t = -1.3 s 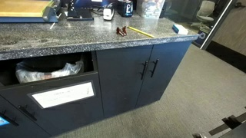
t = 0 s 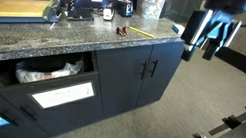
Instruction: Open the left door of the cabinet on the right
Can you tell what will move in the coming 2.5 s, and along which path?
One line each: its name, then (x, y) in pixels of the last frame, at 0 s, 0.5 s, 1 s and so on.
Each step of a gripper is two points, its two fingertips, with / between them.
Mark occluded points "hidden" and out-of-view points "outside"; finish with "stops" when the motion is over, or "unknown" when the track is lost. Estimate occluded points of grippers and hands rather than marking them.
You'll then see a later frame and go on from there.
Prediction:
gripper: (207, 58)/(187, 59) (177, 74)/(159, 76) (163, 72)/(148, 73) (156, 72)/(142, 73) (150, 70)/(139, 71) (146, 70)/(142, 71)

